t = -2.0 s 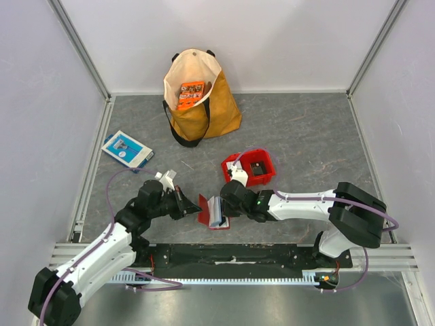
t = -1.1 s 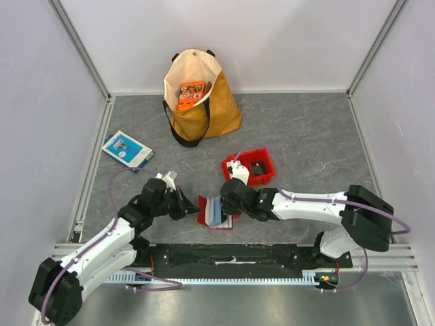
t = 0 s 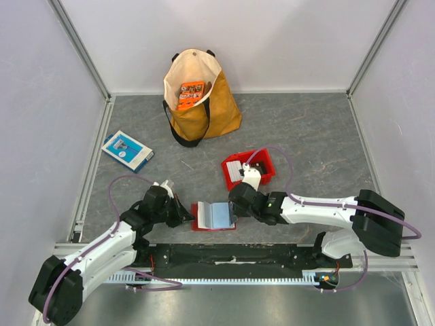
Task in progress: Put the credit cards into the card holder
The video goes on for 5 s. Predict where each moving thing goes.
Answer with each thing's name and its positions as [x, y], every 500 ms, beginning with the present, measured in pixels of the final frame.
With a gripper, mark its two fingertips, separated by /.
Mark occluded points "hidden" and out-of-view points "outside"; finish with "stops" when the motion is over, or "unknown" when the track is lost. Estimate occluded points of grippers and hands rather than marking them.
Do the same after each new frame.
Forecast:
black credit card: [232, 213] [228, 213] [211, 215] [214, 216] [217, 217] [214, 215] [213, 215] [209, 216] [211, 217] [207, 217] [205, 217]
robot's right gripper: [233, 207]/[233, 207] [227, 207]/[227, 207] [210, 208]/[210, 208] [213, 212]/[213, 212] [219, 213]/[219, 213] [215, 211]/[215, 211] [213, 213]/[213, 213] [210, 214]/[210, 214] [213, 213]/[220, 214] [207, 216]/[214, 216] [202, 217]/[206, 217]

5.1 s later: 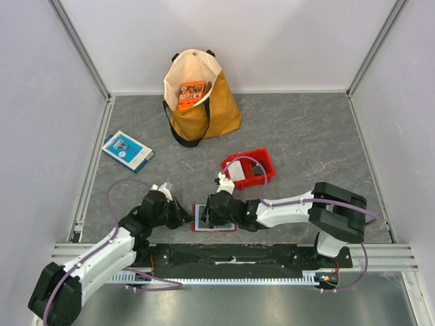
red card holder: [213, 217] [213, 217] [213, 217] [213, 217] [213, 216] [213, 215] [214, 214] [216, 212] [224, 214] [231, 216] [234, 215]
robot's left gripper: [194, 219]/[194, 219] [194, 218]/[194, 218] [194, 219]/[194, 219] [194, 219]/[194, 219] [194, 217]/[194, 217] [195, 214]/[195, 214] [195, 215]/[195, 215] [199, 207]/[199, 207] [215, 216]/[216, 216] [230, 215]/[233, 215] [237, 212]/[243, 212]
robot's right gripper: [201, 218]/[205, 218] [205, 216]/[212, 216] [203, 217]/[212, 217] [202, 218]/[209, 217] [220, 203]/[231, 203] [237, 210]/[246, 211] [242, 212]/[242, 212] [235, 213]/[235, 213] [237, 214]/[237, 214] [244, 211]/[244, 211] [249, 210]/[249, 210]

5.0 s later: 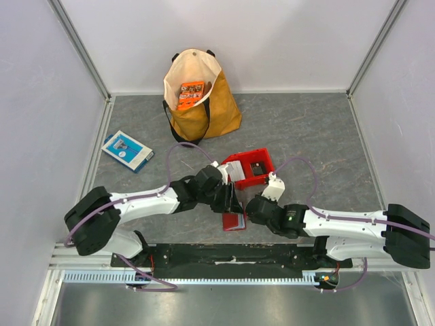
robot's left gripper: [237, 212]/[243, 212] [221, 212]/[221, 212] [227, 214]/[227, 214] [232, 215]/[232, 215] [231, 215]/[231, 215] [234, 215]/[234, 215] [235, 218]/[235, 218] stops
robot's right gripper: [249, 210]/[249, 210] [249, 211]/[249, 211] [248, 211]/[248, 211] [244, 212]/[244, 212] [233, 208]/[240, 208] [252, 205]/[252, 205] [252, 209]/[252, 209] [247, 213]/[247, 213] [245, 213]/[245, 213] stops

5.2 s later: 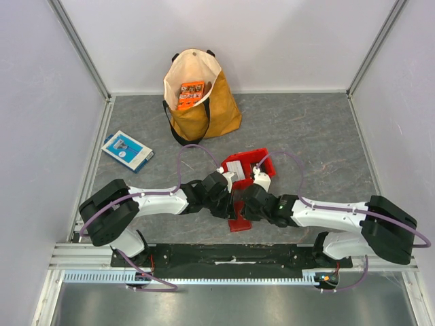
robot's right gripper: [241, 212]/[241, 212] [243, 212]/[243, 212] [243, 207]/[243, 207] [250, 208]/[250, 208] [244, 209]/[244, 209] [243, 212]/[243, 212] [243, 214]/[243, 214] stops

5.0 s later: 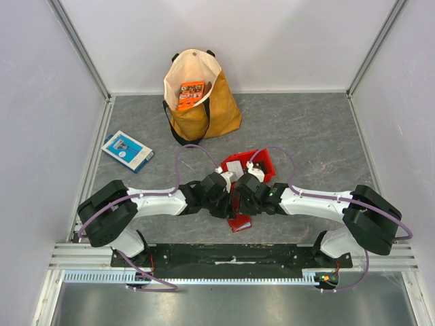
red card holder: [238, 216] [238, 216] [237, 216] [236, 216] [236, 216] [236, 216] [255, 216] [256, 215] [247, 220] [237, 223] [237, 223]
robot's left gripper: [235, 217]/[235, 217] [234, 217]/[234, 217] [232, 216]/[232, 216] [221, 218]/[221, 218] [222, 216]/[222, 216] [222, 216]/[222, 216] [227, 211]/[227, 211] [232, 213]/[232, 213] [234, 215]/[234, 215] [222, 208]/[223, 208] [185, 195]/[201, 191]
robot's right gripper: [241, 214]/[241, 214] [240, 213]/[240, 213] [239, 214]/[239, 214] [238, 215]/[238, 215] [238, 215]/[238, 215] [236, 212]/[239, 212] [254, 212]/[258, 212] [268, 207]/[278, 211] [252, 209]/[262, 212] [253, 210]/[268, 214] [280, 183]/[300, 192]

